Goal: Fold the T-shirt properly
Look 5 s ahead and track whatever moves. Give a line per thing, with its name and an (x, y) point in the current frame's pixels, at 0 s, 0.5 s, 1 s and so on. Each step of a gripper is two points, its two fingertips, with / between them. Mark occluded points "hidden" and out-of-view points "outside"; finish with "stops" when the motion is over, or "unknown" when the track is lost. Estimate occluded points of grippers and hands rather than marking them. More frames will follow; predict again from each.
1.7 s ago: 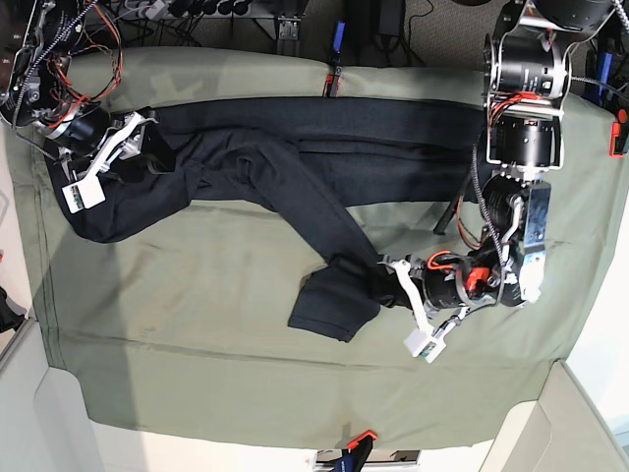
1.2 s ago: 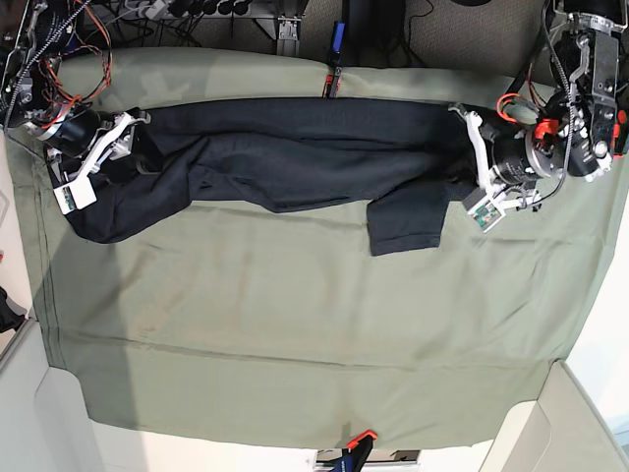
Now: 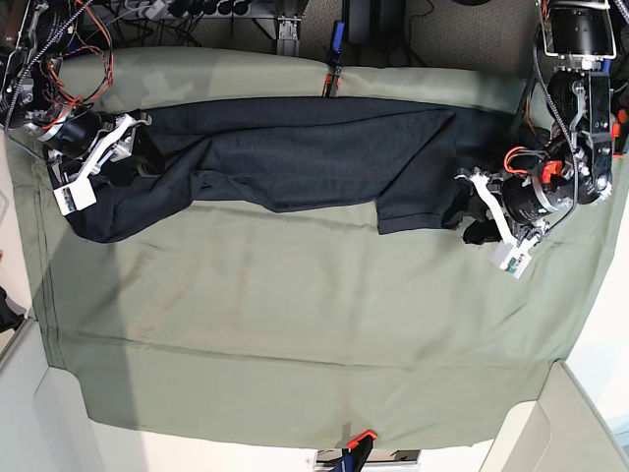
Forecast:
dark navy T-shirt: (291, 160) (291, 160) (290, 159) (288, 158) (288, 158) (288, 158) (285, 158) (283, 158) (285, 158) (304, 164) (306, 167)
robot's left gripper: (456, 236)/(433, 221) (441, 217)/(419, 206) (436, 224)/(434, 223) (478, 170)/(475, 167) (534, 187)/(511, 177) (548, 177)/(527, 177) (509, 159)/(494, 161) (476, 148)/(462, 148) (489, 158)/(485, 158) (549, 225)/(545, 225) (444, 197)/(440, 191)

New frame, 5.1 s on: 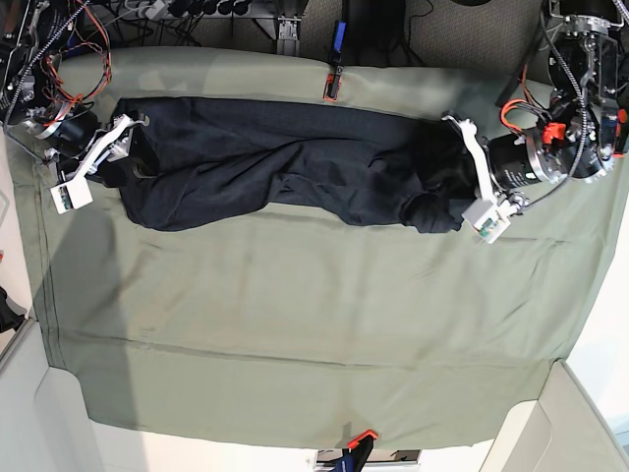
dark navy T-shirt: (292, 164) (287, 163) (288, 163) (296, 163) (303, 162) (297, 165) (288, 168) (279, 170) (276, 167) (277, 163) (278, 160)
robot's left gripper: (420, 187)/(415, 181) (368, 173)/(348, 151) (342, 166)/(326, 144) (340, 166)/(324, 144) (358, 178)/(340, 157) (416, 211)/(396, 194) (423, 208)/(402, 190) (430, 204)/(410, 186) (429, 204)/(409, 186) (428, 203)/(409, 186) (306, 94)/(305, 91)
robot's right gripper: (140, 184)/(112, 189) (100, 192)/(66, 191) (117, 188)/(85, 184) (190, 189)/(157, 187) (184, 181)/(181, 181) (62, 207)/(60, 207) (147, 232)/(145, 232) (313, 197)/(287, 206) (400, 164)/(363, 189) (397, 186)/(358, 217) (194, 276)/(194, 276)

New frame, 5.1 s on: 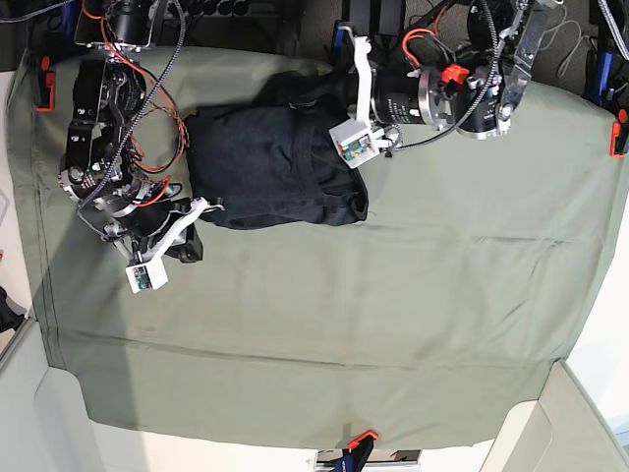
dark navy T-shirt: (278, 159) (278, 162) (294, 162) (303, 162) (303, 161) (303, 169) (309, 185) (321, 184) (318, 183) (337, 178) (351, 173)
robot's left gripper: (290, 93)/(289, 90) (282, 115)/(281, 113) (339, 111)/(338, 108) (344, 107)/(342, 104) (352, 128)/(351, 125) (359, 170)/(357, 168) (368, 232)/(367, 229) (369, 185)/(368, 183) (380, 121)/(379, 119) (385, 151)/(384, 149) (399, 184)/(397, 182)
robot's right gripper: (185, 266)/(185, 266) (188, 264)/(188, 264) (195, 261)/(195, 261) (236, 238)/(236, 238) (237, 208)/(237, 208) (230, 204)/(230, 204) (231, 205)/(231, 205) (261, 198)/(261, 198) (214, 218)/(214, 218) (317, 167)/(317, 167) (277, 194)/(277, 194)

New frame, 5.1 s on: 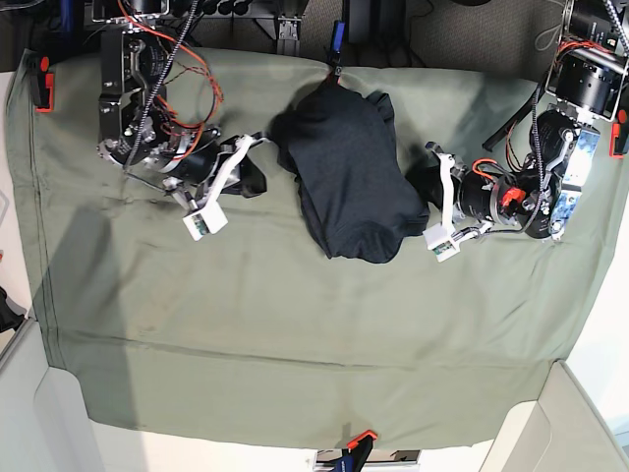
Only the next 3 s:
robot's left gripper: (403, 181)/(402, 179) (441, 209)/(440, 206) (382, 167)/(381, 165) (383, 186)/(382, 183) (428, 104)/(427, 102) outside outside
robot's right gripper: (251, 200)/(251, 200) (238, 239)/(238, 239) (332, 211)/(332, 211) (340, 238)/(340, 238) (245, 184)/(245, 184) (182, 58)/(182, 58) outside

